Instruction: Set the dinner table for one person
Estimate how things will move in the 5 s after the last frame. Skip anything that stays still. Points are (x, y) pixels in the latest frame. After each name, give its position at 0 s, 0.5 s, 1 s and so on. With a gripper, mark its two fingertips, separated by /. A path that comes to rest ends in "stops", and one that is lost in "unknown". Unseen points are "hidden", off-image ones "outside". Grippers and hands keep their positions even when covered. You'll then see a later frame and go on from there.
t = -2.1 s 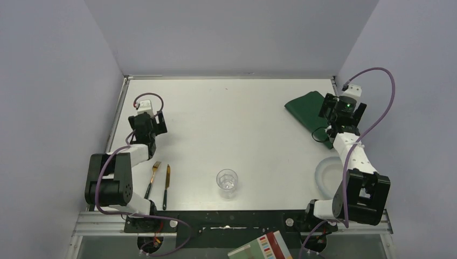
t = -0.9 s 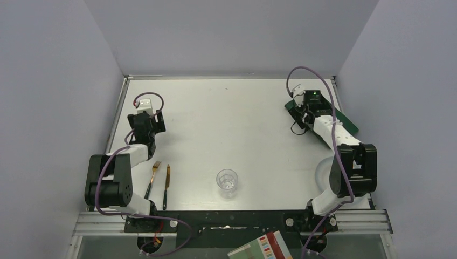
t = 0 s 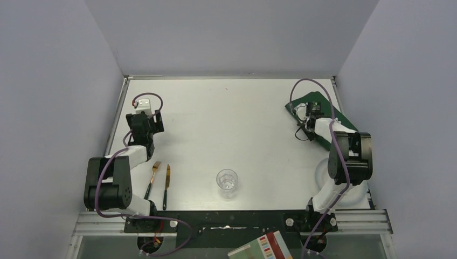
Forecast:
dark green folded placemat: (321, 119) (289, 113) (262, 116) (249, 119) stops
robot's left gripper: (140, 123)/(157, 120) (140, 123)/(156, 121) (152, 121)/(157, 121) (168, 114)/(176, 114) (207, 111)/(207, 111) (225, 109)/(226, 109) (223, 114)/(223, 114) (223, 116)/(223, 116) stops
robot's right gripper: (312, 137)/(314, 136) (282, 123)/(282, 123) (249, 131)/(249, 131) (230, 122)/(242, 118) (289, 122)/(295, 122) (282, 132)/(287, 132) (281, 133)/(286, 133) (280, 131)/(286, 132) (277, 128)/(283, 129) (276, 134)/(282, 134) (276, 141)/(282, 142)

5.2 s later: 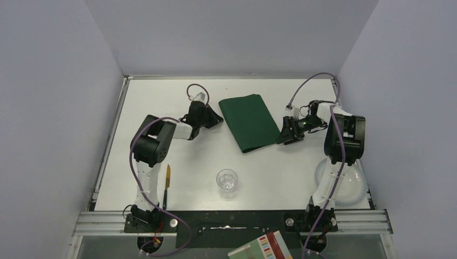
robot's right gripper: (277, 143)/(283, 144) (281, 148)/(287, 150) (281, 147)/(287, 150) (280, 146)/(287, 150) (280, 141)/(286, 145) (281, 135)/(286, 137) (281, 133)/(286, 134) (279, 134)/(285, 135) (276, 143)/(280, 147) (276, 150)/(279, 153) (277, 149)/(282, 151)

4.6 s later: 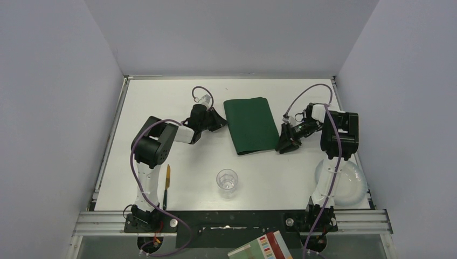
robot's left gripper: (228, 122)/(228, 122) (227, 123)/(227, 123) (226, 123)/(226, 123) (222, 122)/(222, 122) (228, 122)/(228, 122) (230, 124)/(230, 124) (228, 116)/(228, 116) (235, 117)/(235, 117) (231, 122)/(231, 122) (231, 123)/(231, 123) (219, 114)/(222, 113)
robot's right gripper: (275, 150)/(278, 153) (279, 149)/(284, 151) (278, 148)/(283, 151) (278, 147)/(283, 150) (278, 147)/(283, 150) (278, 147)/(283, 150) (278, 147)/(282, 150) (278, 147)/(282, 150) (278, 147)/(283, 150) (283, 148)/(289, 150) (285, 147)/(292, 150)

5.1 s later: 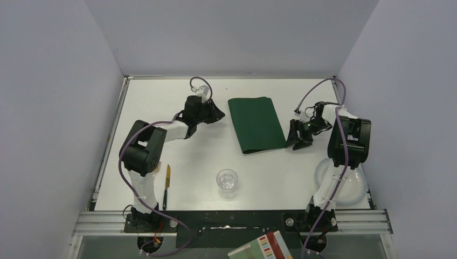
dark green folded placemat: (256, 125) (256, 125) (256, 126) (256, 126) (256, 126) (256, 126) (255, 125) (255, 123) (254, 121) (246, 119) (224, 115)
robot's left gripper: (223, 115)/(224, 114) (242, 119)/(242, 119) (239, 123)/(239, 123) (238, 124)/(238, 124) (238, 124)/(238, 124) (238, 124)/(238, 124) (238, 124)/(238, 124) (238, 124)/(238, 124) (238, 124)/(238, 124) (225, 115)/(238, 115) (138, 80)/(151, 76)
robot's right gripper: (285, 147)/(292, 150) (285, 147)/(292, 150) (284, 146)/(291, 150) (283, 146)/(290, 149) (279, 146)/(286, 149) (279, 146)/(284, 148) (282, 144)/(285, 145) (285, 136)/(286, 136) (281, 126)/(281, 126) (261, 123)/(261, 123) (247, 120)/(247, 120)

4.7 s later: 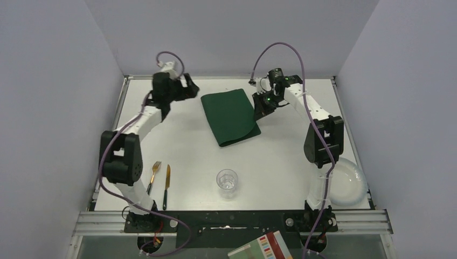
dark green folded placemat: (231, 117) (218, 114) (206, 116) (194, 115) (183, 114) (177, 115) (176, 116) (176, 116) (179, 117) (188, 119) (193, 119)
robot's left gripper: (184, 91)/(199, 88) (123, 93)/(124, 93) (118, 103)/(118, 103) (111, 108)/(111, 108) (103, 114)/(103, 114) (109, 119)/(109, 119) (134, 115)/(134, 115) (153, 97)/(153, 97) (147, 106)/(147, 106) (163, 120)/(163, 120) (183, 119)/(183, 119)
robot's right gripper: (253, 120)/(253, 120) (237, 113)/(237, 113) (208, 121)/(208, 121) (174, 121)/(174, 121) (159, 131)/(159, 131) (144, 132)/(144, 132) (224, 99)/(224, 99) (216, 119)/(216, 119) (220, 118)/(220, 118) (224, 124)/(226, 122) (238, 125)/(246, 121)

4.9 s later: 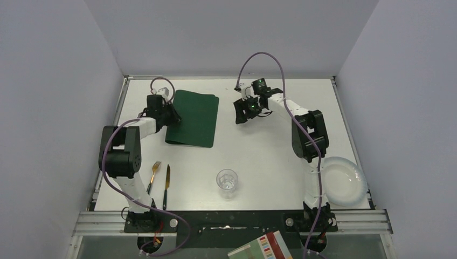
dark green folded placemat: (193, 119) (191, 119) (190, 119) (192, 119) (198, 118) (207, 116) (210, 116) stops
robot's left gripper: (181, 118)/(181, 118) (181, 120)/(181, 120) (167, 109)/(167, 109) (162, 122)/(162, 122) (174, 122)/(174, 122) (184, 123)/(184, 123) (189, 123)/(189, 123) (186, 120)/(186, 120) (184, 105)/(184, 105) (187, 117)/(187, 117) (190, 122)/(190, 122)
robot's right gripper: (236, 123)/(242, 119) (236, 129)/(243, 126) (235, 129)/(241, 126) (233, 129)/(239, 126) (231, 128)/(237, 125) (225, 127)/(231, 125) (244, 134)/(250, 133) stops

